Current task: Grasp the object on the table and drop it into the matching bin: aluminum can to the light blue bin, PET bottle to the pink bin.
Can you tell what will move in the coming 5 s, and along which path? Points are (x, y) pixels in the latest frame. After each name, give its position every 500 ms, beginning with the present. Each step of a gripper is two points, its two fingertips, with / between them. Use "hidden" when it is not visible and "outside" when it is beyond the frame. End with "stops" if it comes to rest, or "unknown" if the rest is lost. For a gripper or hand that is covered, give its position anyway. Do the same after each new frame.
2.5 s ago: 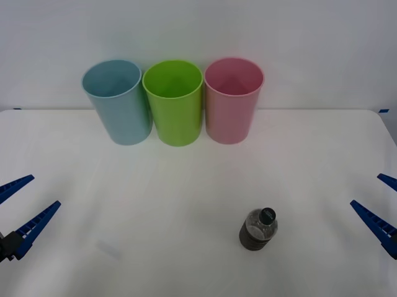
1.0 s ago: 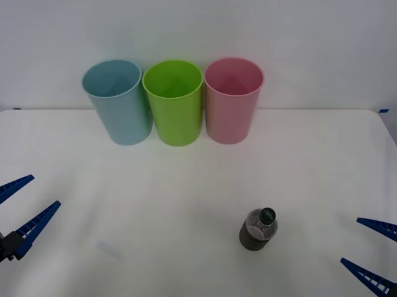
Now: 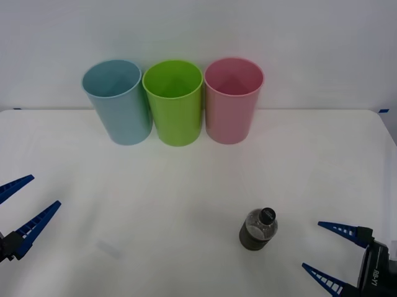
PET bottle with black cap: (258, 230) (258, 230) (258, 230) (258, 230) (258, 230) (258, 230) (258, 230) (258, 232) (258, 231) (262, 223) (268, 208)
robot's right gripper: (306, 263)/(321, 225) (286, 258)/(301, 222) (271, 258)/(286, 221) (257, 254)/(274, 218) (244, 250)/(262, 215) (235, 246)/(253, 212) (233, 246)/(252, 212) (236, 240)/(250, 215) (242, 230)/(247, 221) (246, 222)/(250, 214) (250, 205)/(255, 196)

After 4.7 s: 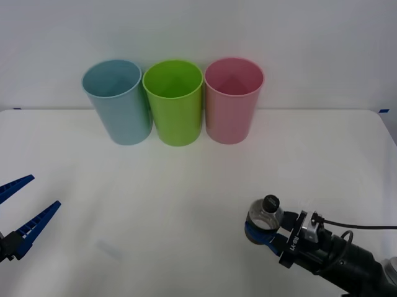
PET bottle with black cap: (264, 221) (271, 198) (282, 167) (292, 131) (297, 96) (286, 71) (269, 52) (252, 39) (242, 33) (240, 33) (236, 52)
robot's right gripper: (247, 217)/(252, 209) (253, 196)/(258, 187) (261, 166)/(266, 158) (270, 128)/(276, 120) (275, 93)/(281, 87) (266, 67)/(272, 62) (249, 48)/(257, 45) (234, 33)/(242, 31) (225, 28)/(233, 26) (224, 29)/(232, 27) (220, 30)/(240, 25)

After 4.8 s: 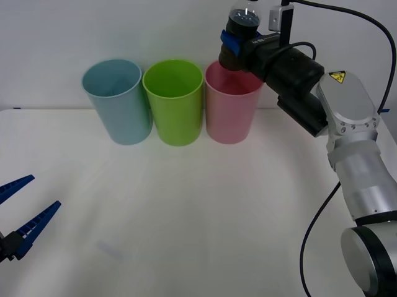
PET bottle with black cap: (239, 33) (230, 82) (226, 104) stops
robot's right gripper: (225, 28)/(234, 26) (214, 33)/(246, 23) (220, 36)/(251, 25) (230, 54)/(260, 38) (246, 81)/(274, 60) (263, 112)/(290, 89) (278, 149)/(303, 123) (292, 186)/(317, 156) (307, 219)/(331, 187) (316, 239)/(339, 204) (327, 253)/(349, 217)

